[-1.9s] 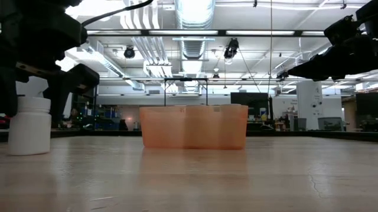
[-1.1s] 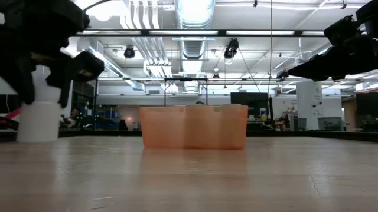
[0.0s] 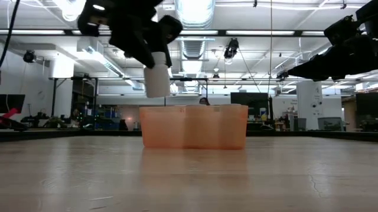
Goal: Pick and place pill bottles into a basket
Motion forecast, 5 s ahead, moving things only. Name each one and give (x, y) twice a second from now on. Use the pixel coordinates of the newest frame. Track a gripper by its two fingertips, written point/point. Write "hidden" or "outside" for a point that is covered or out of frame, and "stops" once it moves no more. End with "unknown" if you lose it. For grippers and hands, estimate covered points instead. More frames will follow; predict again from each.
white pill bottle: (157, 75) (159, 95) (161, 114) (161, 125) stops
robot's left gripper: (165, 58)/(154, 58) (168, 78)/(158, 79) (169, 98)/(159, 99) (172, 108)/(162, 110) (180, 94)/(167, 96) (191, 88)/(183, 88) (180, 62)/(171, 59) (141, 54)/(133, 52) (126, 30)/(115, 21) (103, 12)/(89, 2) (92, 13)/(80, 2)

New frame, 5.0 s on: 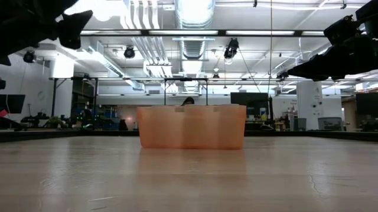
robot's left gripper: (92, 13)/(80, 2) (97, 42)/(87, 35) (102, 70)/(94, 68) (103, 80)/(95, 79) (103, 84)/(96, 83) stops

